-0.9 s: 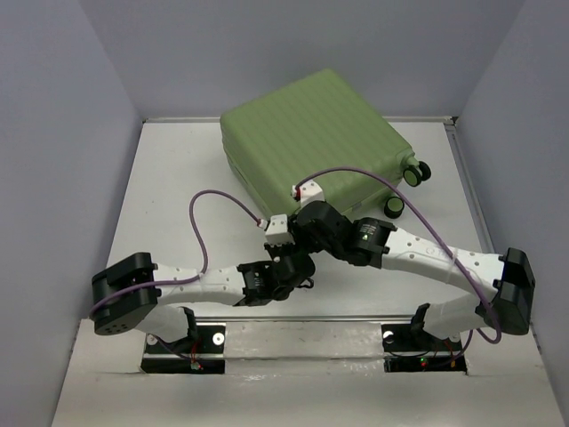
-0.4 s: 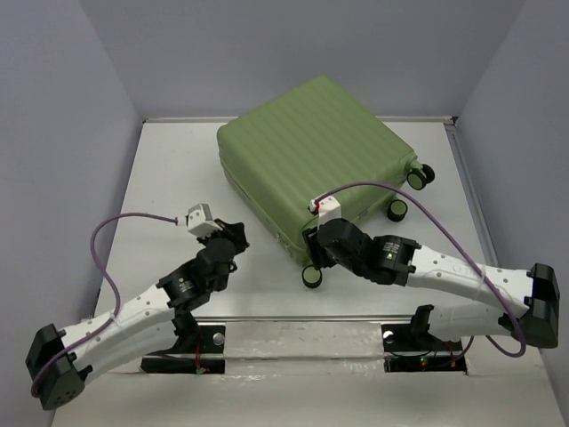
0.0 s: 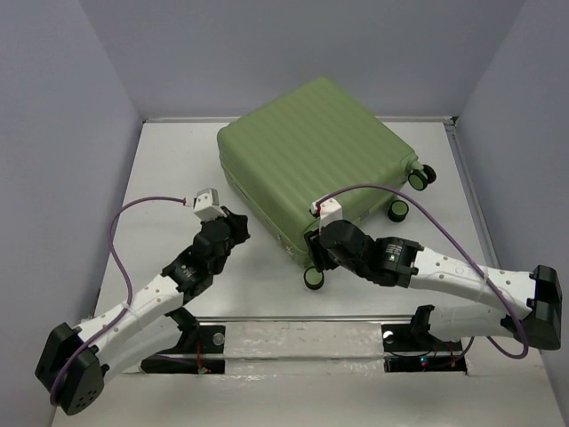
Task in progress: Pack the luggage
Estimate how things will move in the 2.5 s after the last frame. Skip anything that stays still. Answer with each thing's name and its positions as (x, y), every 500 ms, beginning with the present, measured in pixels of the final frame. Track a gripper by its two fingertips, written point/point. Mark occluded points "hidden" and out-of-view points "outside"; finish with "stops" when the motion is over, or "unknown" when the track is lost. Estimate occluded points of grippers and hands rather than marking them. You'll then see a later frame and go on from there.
green hard-shell suitcase: (316, 170) (316, 170) (316, 170) (316, 170) (310, 172) (304, 174)
robot's left gripper: (245, 216)/(245, 216) (279, 255)/(287, 258) (285, 249)/(293, 251) (285, 244)/(285, 244) (253, 236)/(265, 235) (189, 214)/(211, 206)
robot's right gripper: (308, 255)/(322, 247) (308, 255)/(321, 246) (308, 255)/(321, 246) (308, 255)/(321, 246) (289, 258)/(303, 249) (232, 277)/(257, 254)

